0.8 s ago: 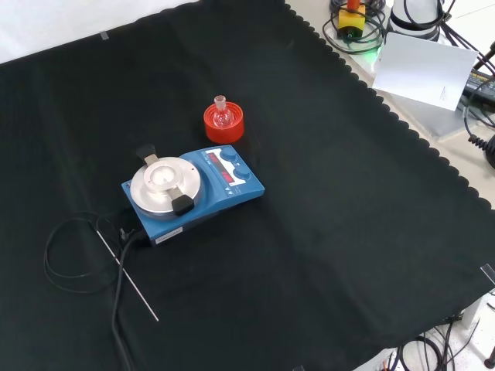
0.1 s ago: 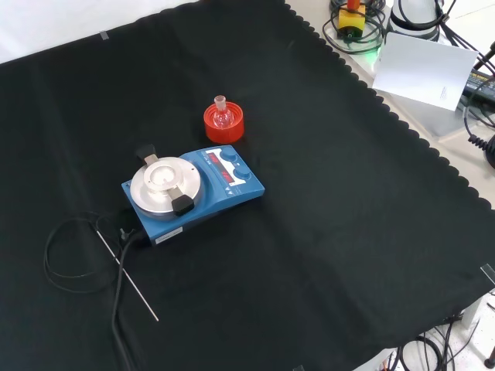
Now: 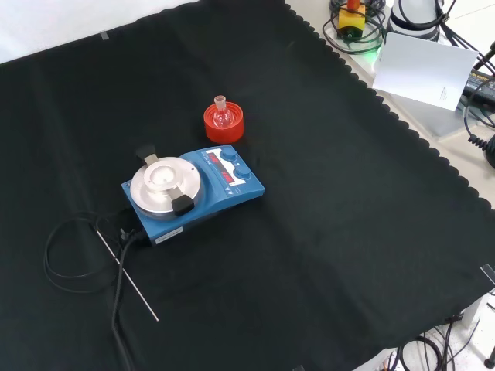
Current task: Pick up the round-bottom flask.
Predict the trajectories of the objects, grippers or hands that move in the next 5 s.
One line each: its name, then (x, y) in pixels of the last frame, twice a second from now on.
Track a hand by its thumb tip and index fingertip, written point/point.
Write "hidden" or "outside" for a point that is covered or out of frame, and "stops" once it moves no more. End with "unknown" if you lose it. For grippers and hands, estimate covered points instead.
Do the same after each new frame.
white five-fingered robot hand: outside outside outside (231, 56)/(189, 47) (232, 67)/(188, 61) (231, 84)/(193, 79) (232, 97)/(199, 94) (233, 102)/(199, 100) (234, 105)/(200, 101) (230, 108)/(207, 104) (230, 110)/(207, 107)

